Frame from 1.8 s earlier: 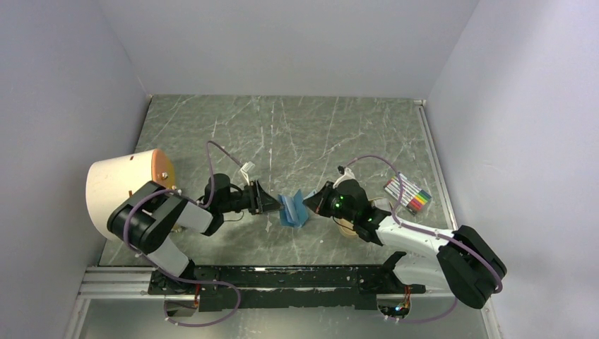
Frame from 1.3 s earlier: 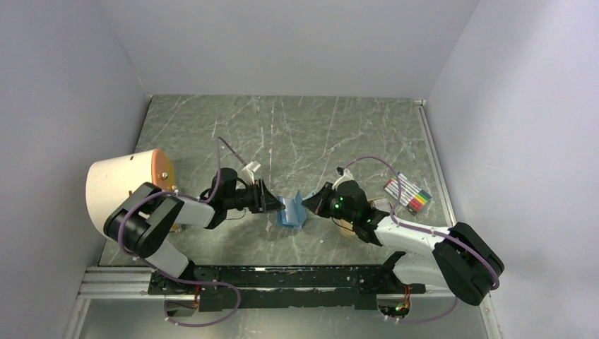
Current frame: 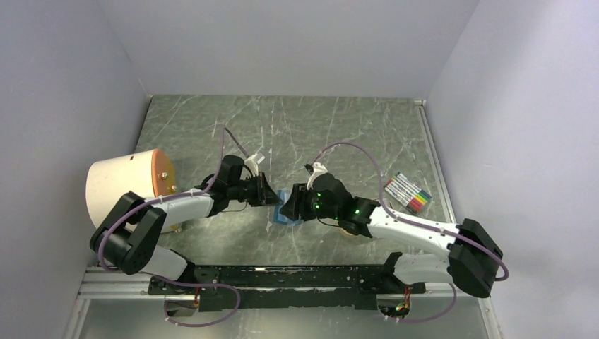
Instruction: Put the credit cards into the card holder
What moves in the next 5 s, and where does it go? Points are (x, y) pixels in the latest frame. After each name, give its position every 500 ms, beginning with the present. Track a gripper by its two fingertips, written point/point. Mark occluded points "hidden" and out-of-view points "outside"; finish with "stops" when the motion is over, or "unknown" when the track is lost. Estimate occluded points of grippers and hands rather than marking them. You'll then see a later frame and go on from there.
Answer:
blue card holder: (287, 209) (287, 211) (289, 213) (291, 215) (291, 215) (291, 215) (290, 213) (290, 212) (292, 216) (293, 220) (293, 221)
robot's right gripper: (281, 210)/(292, 208) (281, 216)/(293, 213) (292, 215)/(302, 214) (299, 215)/(308, 214) (303, 214)/(310, 213) (308, 215)/(314, 214) (299, 215)/(309, 213) (306, 194)/(319, 192) (350, 185)/(369, 187) (364, 197)/(385, 201) (371, 201)/(393, 208)

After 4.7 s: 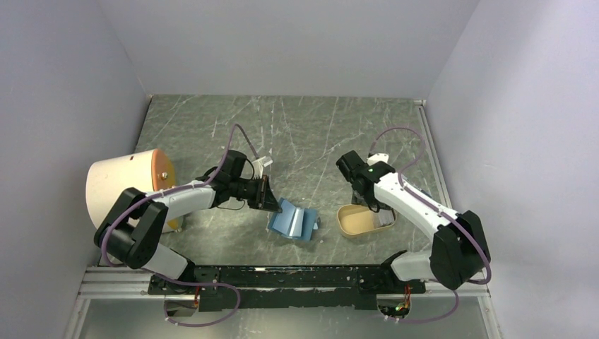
tan oval tray: (366, 218) (366, 217) (366, 217) (366, 217) (364, 213) (361, 207) (354, 202) (347, 201) stops
light grey credit card: (382, 216) (381, 215) (380, 215) hidden hidden hidden hidden hidden (361, 198) stops
robot's right gripper: (367, 202)/(387, 206) (367, 196)/(390, 209) (372, 208)/(385, 231) (366, 216)/(374, 236) (359, 219)/(364, 229) (354, 217)/(358, 224) (350, 215)/(354, 219) (343, 208)/(350, 216) (352, 179)/(366, 185) (350, 184)/(370, 184) (350, 191)/(370, 188)

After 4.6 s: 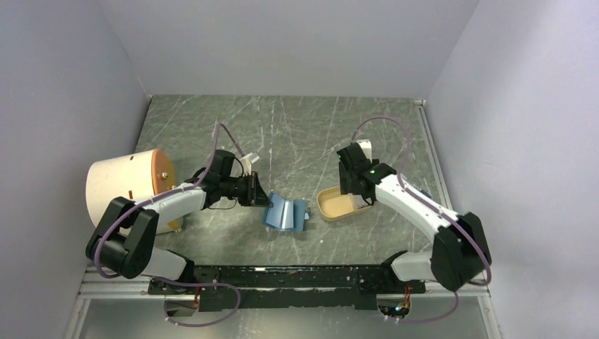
robot's right gripper: (349, 188)/(370, 187) (351, 191)/(371, 187) (352, 189)/(370, 186) (356, 189)/(370, 186) (359, 188)/(368, 186) (360, 181)/(363, 181) (349, 188)/(367, 183) (356, 193)/(372, 188) (358, 191)/(367, 187) (358, 189)/(363, 188) (353, 187)/(355, 186)

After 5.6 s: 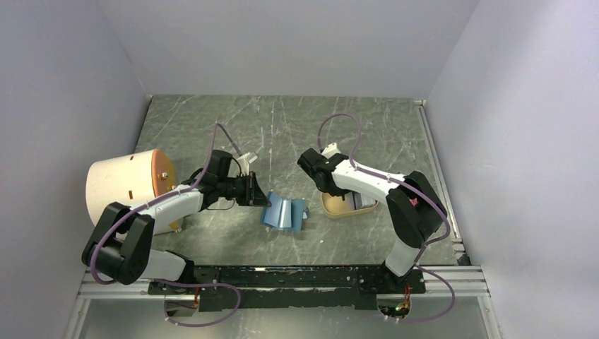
light grey credit card: (355, 199) (342, 202) (342, 201) (343, 201) (344, 200) (346, 200) (348, 199) (325, 205) (293, 214) (276, 225) (280, 232)
robot's right gripper: (353, 188)/(355, 187) (349, 190)/(356, 187) (353, 189)/(368, 183) (360, 192)/(371, 188) (363, 189)/(369, 186) (364, 185)/(366, 184) (363, 184)/(363, 184) (348, 181)/(348, 181) (293, 202)/(294, 202) (270, 212)/(270, 212) (279, 222)/(279, 222)

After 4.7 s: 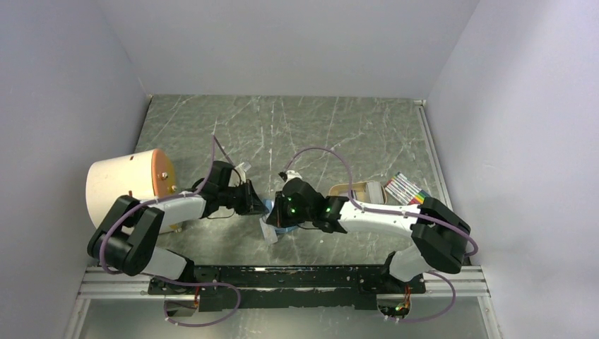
blue card holder: (282, 217) (284, 227) (285, 232) (284, 235) stops
light grey credit card: (269, 230) (291, 234) (294, 235) (292, 235) (291, 236) (290, 236) stops
robot's left gripper: (268, 211)/(268, 211) (271, 220)/(272, 220) (270, 227)/(270, 227) (268, 233)/(268, 233) stops
robot's right gripper: (268, 221)/(268, 221) (292, 225)/(292, 225) (297, 225)/(297, 225) (296, 225)/(296, 225) (295, 225)/(295, 225) (295, 227)/(295, 227) (293, 228)/(293, 228) (291, 232)/(291, 233) (289, 233)/(289, 233) (288, 231)/(288, 231) (290, 228)/(290, 228)

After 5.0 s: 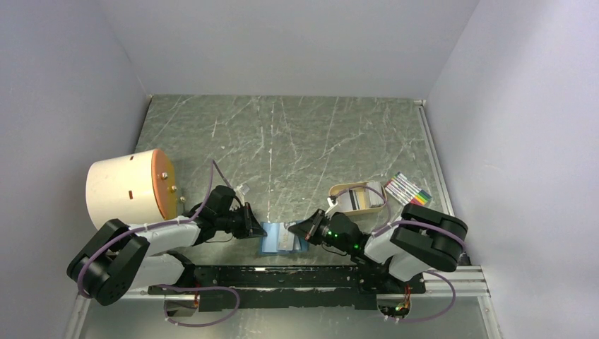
robot's right gripper: (290, 228)/(290, 228) (291, 231)/(291, 231) (287, 231)/(287, 231) (288, 228)/(288, 228) (285, 229)/(285, 229) (284, 229)/(287, 232) (284, 225)/(292, 227) (279, 228)/(288, 231) stops

